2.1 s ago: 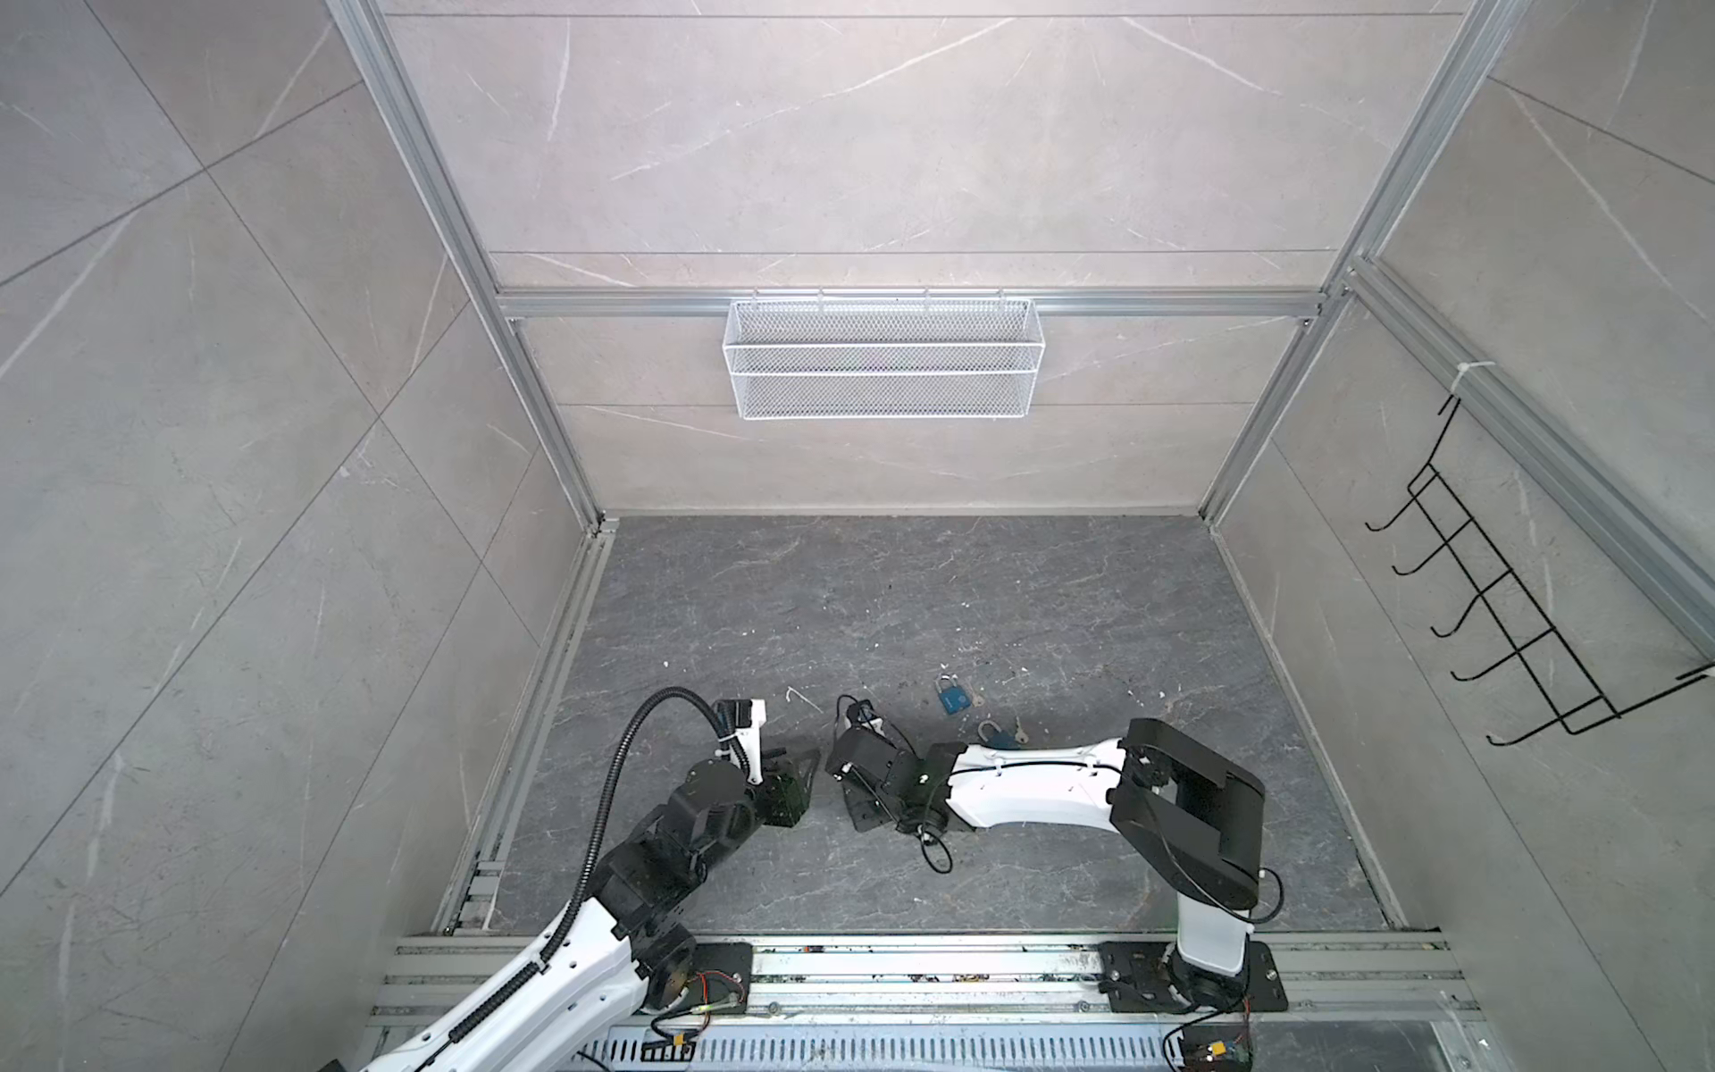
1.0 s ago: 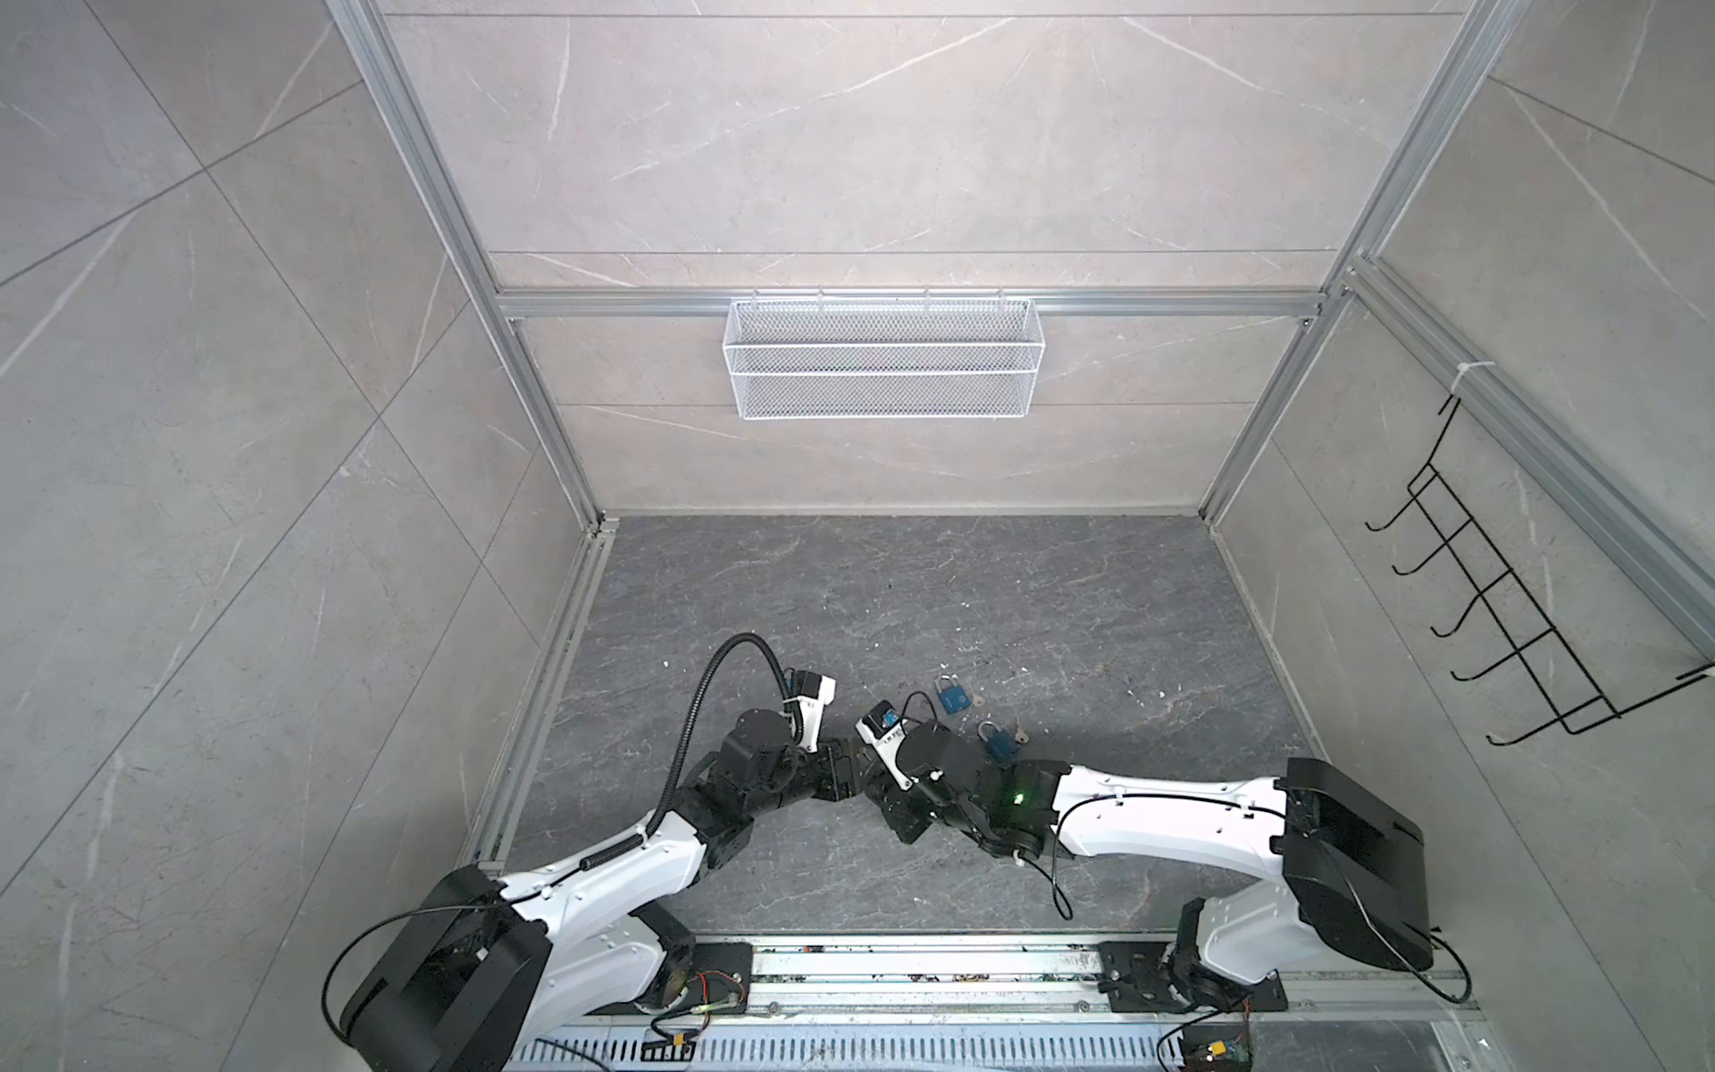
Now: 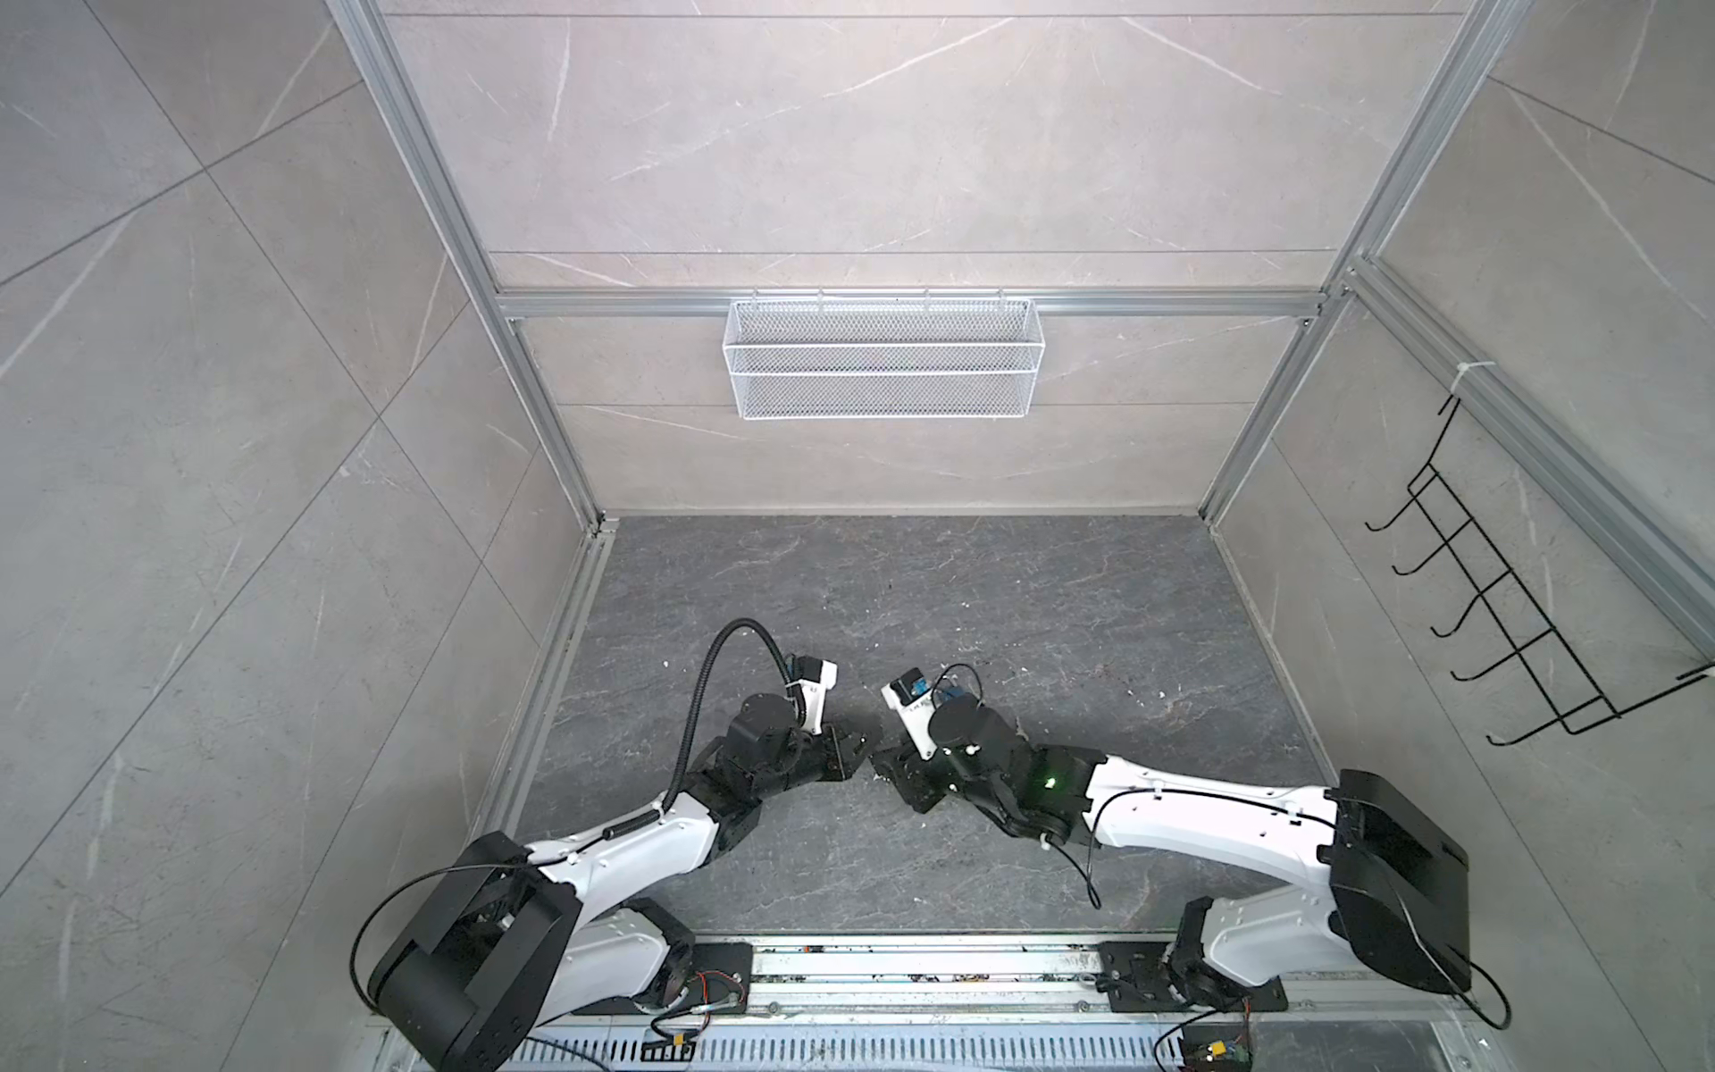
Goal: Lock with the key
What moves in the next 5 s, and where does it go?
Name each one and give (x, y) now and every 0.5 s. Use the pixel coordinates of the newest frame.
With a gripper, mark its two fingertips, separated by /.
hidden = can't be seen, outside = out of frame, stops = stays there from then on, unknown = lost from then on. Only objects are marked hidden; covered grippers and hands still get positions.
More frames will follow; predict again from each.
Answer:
black padlock: hidden hidden hidden (785, 702) (786, 691) (804, 654) (871, 690) (888, 697) stops
small silver key: hidden hidden hidden (809, 694) (815, 687) (855, 670) (889, 714) (899, 717) stops
left gripper: (868, 740)/(863, 758) (839, 725)/(840, 742) (809, 711)/(816, 726) (780, 697)/(793, 710) (781, 684)/(794, 698) (805, 644)/(814, 660) (876, 682)/(879, 698) (890, 689)/(892, 705) stops
right gripper: (871, 756)/(879, 769) (852, 739)/(859, 751) (833, 722)/(840, 733) (815, 705)/(820, 716) (817, 698)/(819, 709) (857, 682)/(857, 693) (892, 718)/(892, 729) (902, 718)/(902, 729) (912, 714)/(912, 725) (918, 706)/(918, 717) (921, 701)/(921, 711)

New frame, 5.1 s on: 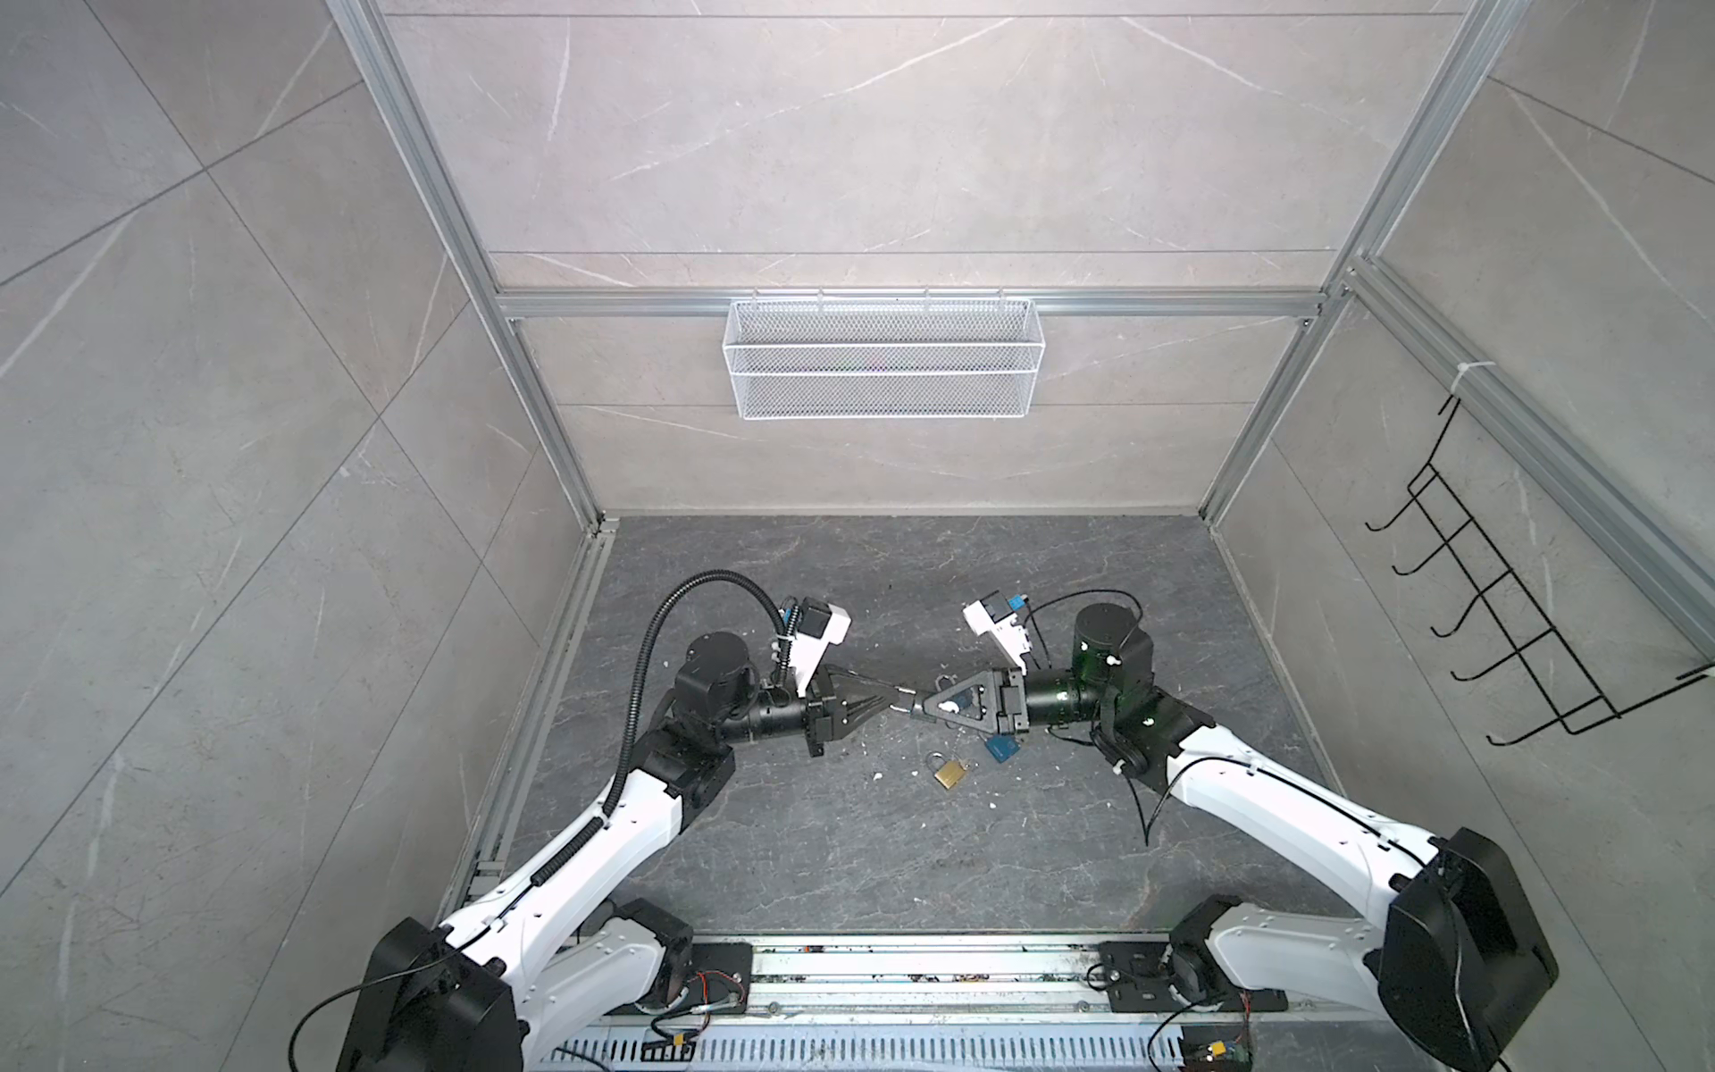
small silver key: (903, 705) (908, 703) (909, 693) (914, 688) (916, 686) (925, 676) (923, 677) (919, 676) (911, 673) (913, 679) (919, 691)

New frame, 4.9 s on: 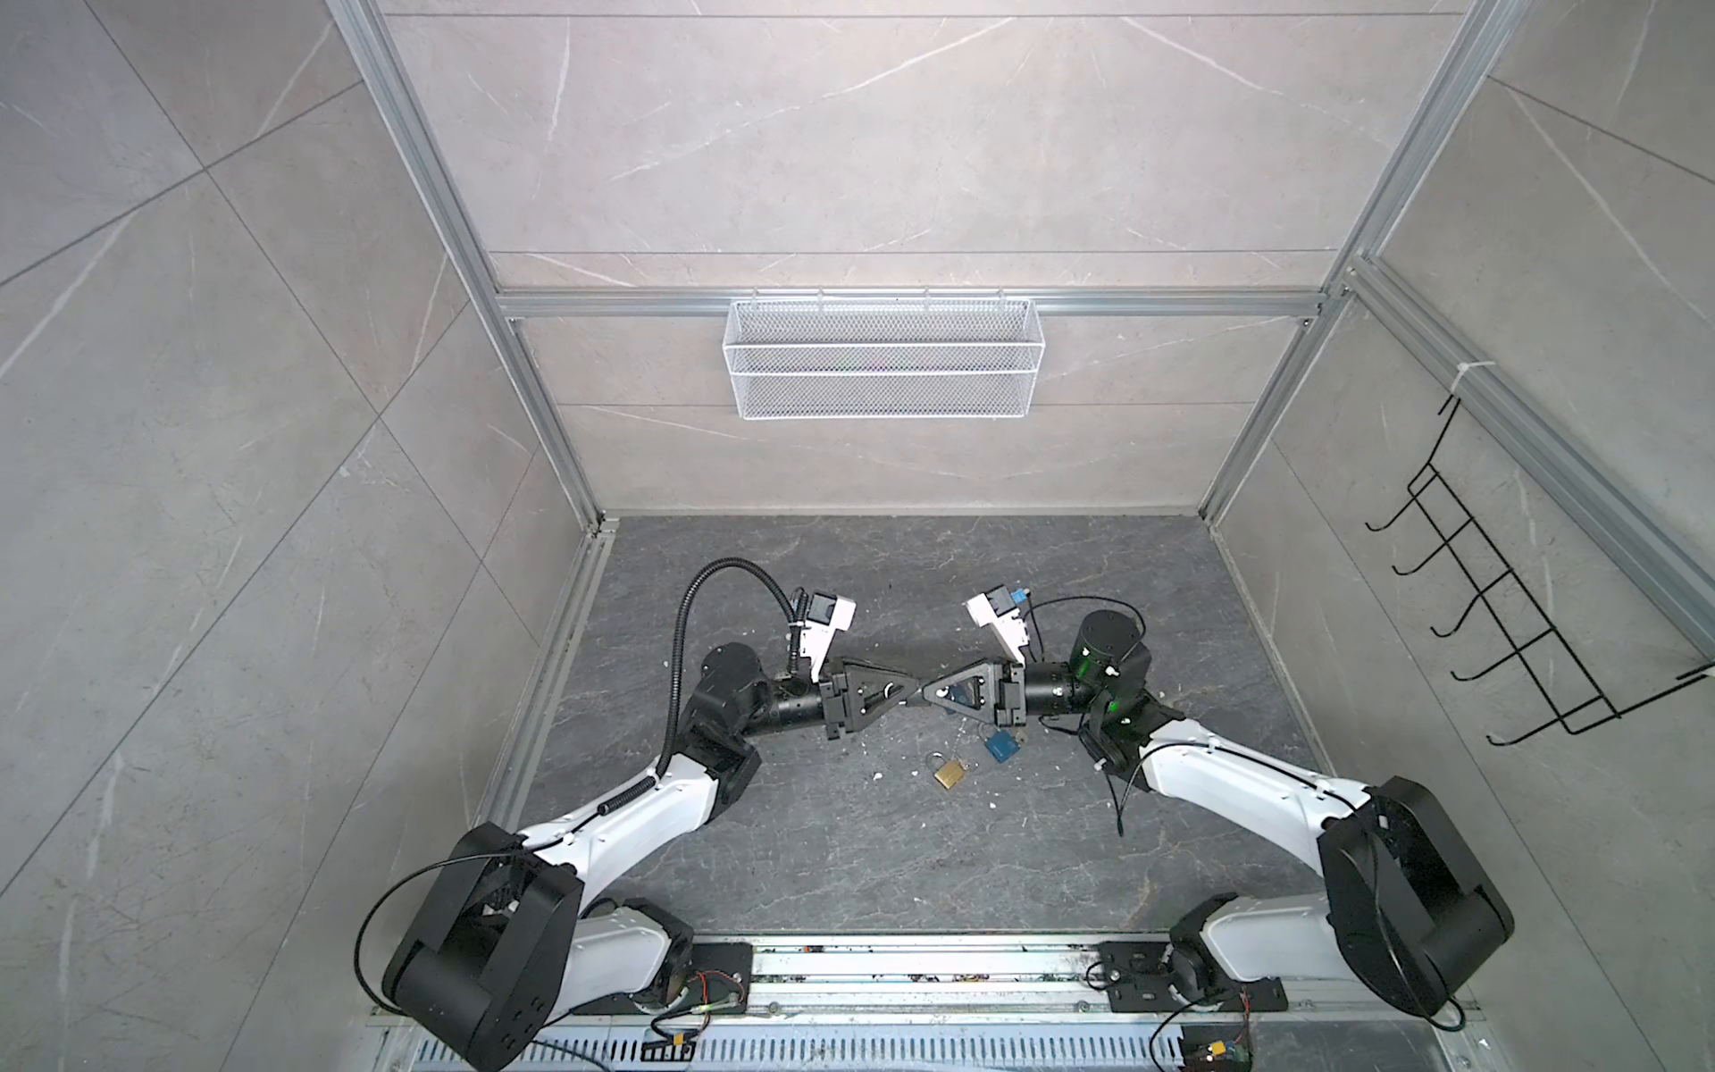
small silver key: (919, 691) (922, 690) (927, 688) (930, 686) (933, 683) (935, 683) (935, 683) (935, 683) (933, 683) (932, 683) (951, 670)
right gripper: (922, 686)/(922, 697) (924, 684)/(924, 694) (927, 681)/(927, 691) (930, 678)/(930, 689) (933, 671)/(942, 692) (938, 673)/(949, 694) (937, 673)/(947, 693) (935, 673)/(940, 688) (935, 675)/(938, 686) (935, 673)/(938, 683) (962, 659)/(962, 670)

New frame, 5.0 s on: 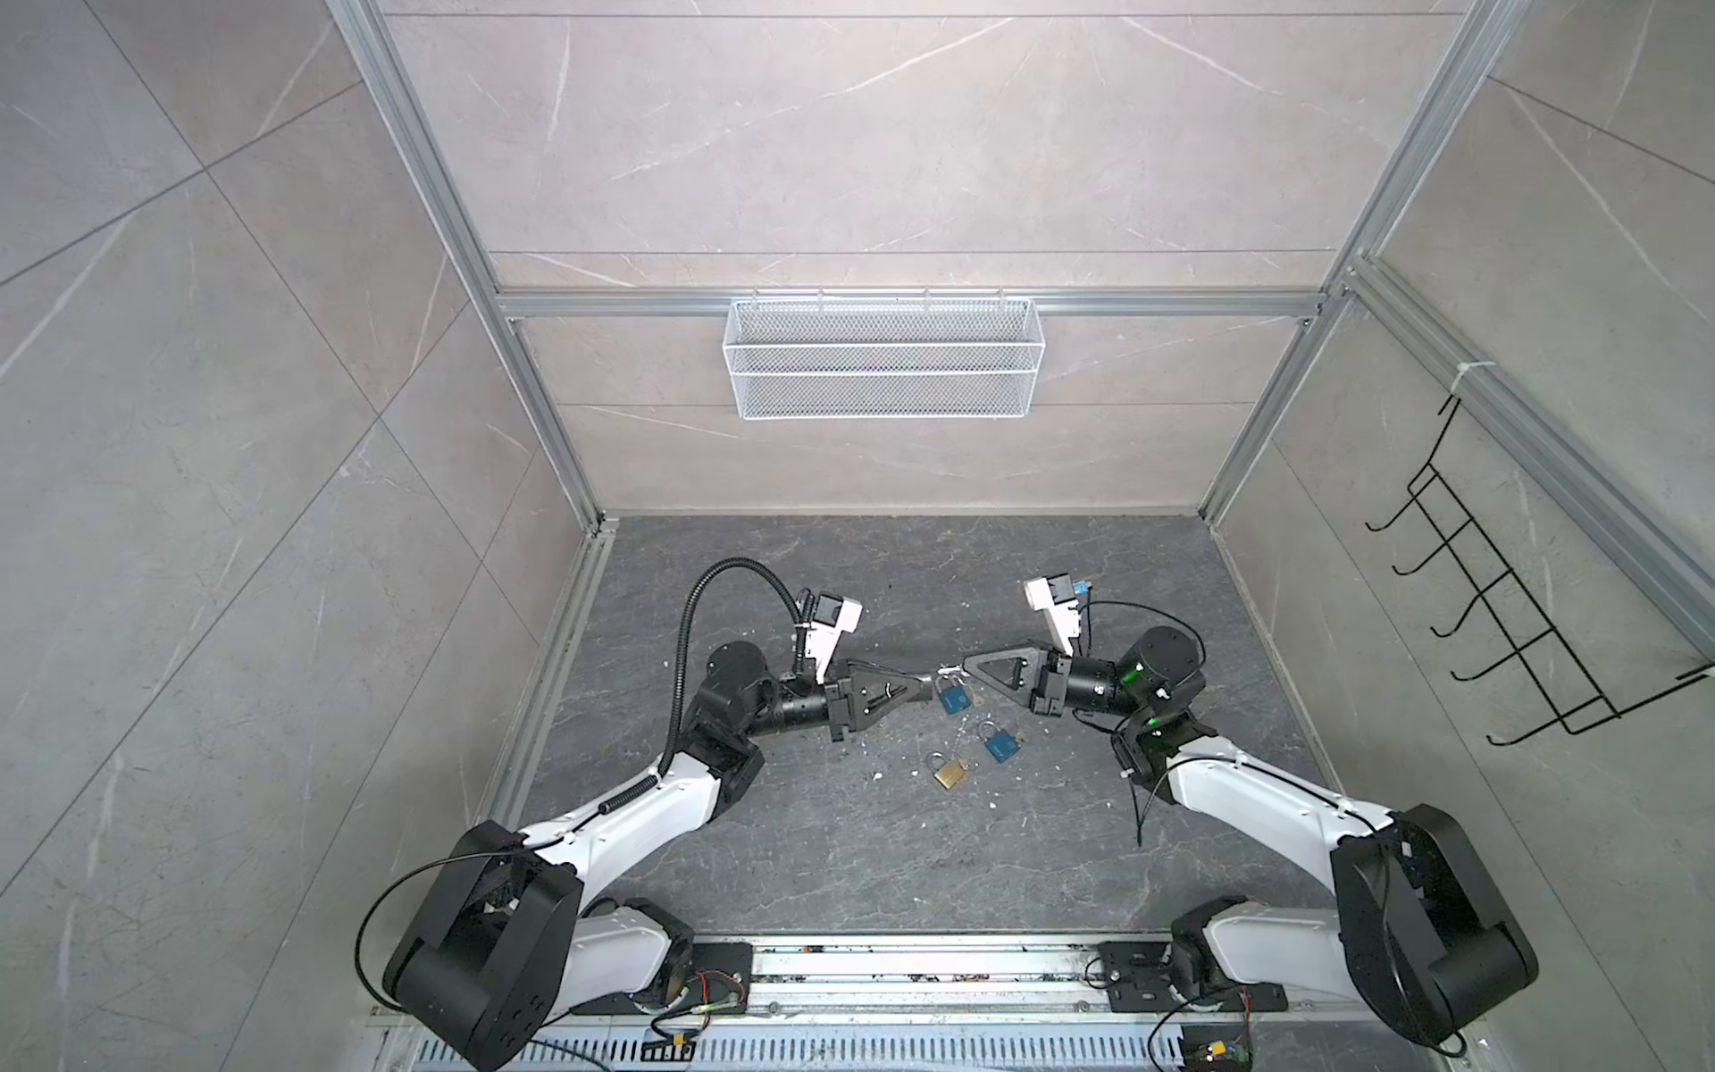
black padlock: (919, 689) (908, 716) (884, 765) (887, 785) (894, 772) (891, 761) (886, 750) stops
small silver key: (951, 670) (973, 662) (941, 698) (927, 705) (916, 720) (913, 725) (908, 729) stops
left gripper: (916, 681)/(914, 694) (911, 708)/(906, 724) (891, 759)/(879, 770) (895, 777)/(882, 788) (904, 766)/(888, 777) (905, 758)/(886, 766) (901, 746)/(881, 754) (900, 732)/(877, 747) (885, 705)/(867, 741) (883, 689)/(866, 732) (877, 689)/(863, 732)
right gripper: (962, 659)/(962, 670) (983, 651)/(983, 662) (948, 691)/(948, 702) (930, 699)/(930, 710) (919, 715)/(919, 726) (915, 719)/(915, 730) (910, 724)/(911, 735) (908, 725)/(911, 736) (906, 717)/(911, 730) (901, 709)/(910, 728) (909, 701)/(922, 729)

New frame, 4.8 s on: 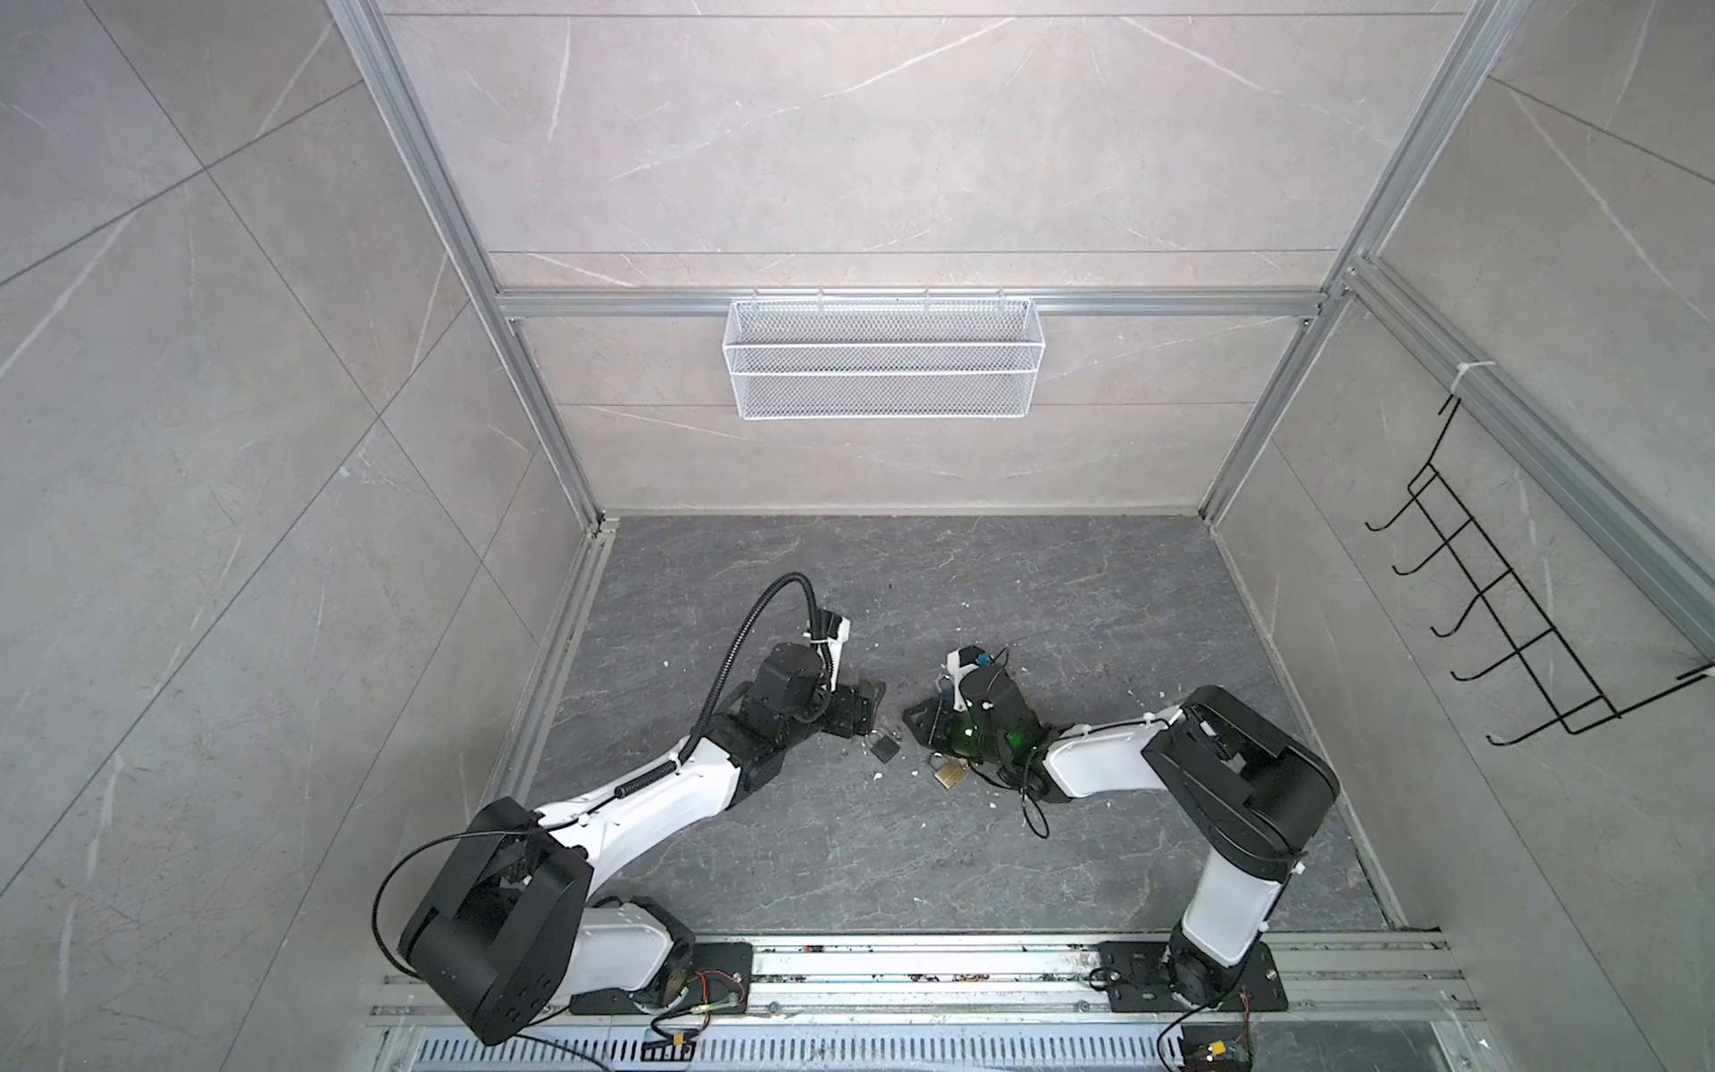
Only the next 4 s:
left gripper: (884, 689)/(868, 732) (862, 689)/(852, 733) (823, 675)/(823, 724) (752, 662)/(751, 707) (718, 666)/(716, 705) (720, 663)/(720, 701) (717, 669)/(718, 706) stops
right gripper: (903, 708)/(914, 732) (922, 687)/(938, 725) (955, 674)/(973, 724) (997, 667)/(1007, 723) (1014, 663)/(1020, 722) (1050, 655)/(1047, 710) (1081, 650)/(1074, 700) stops

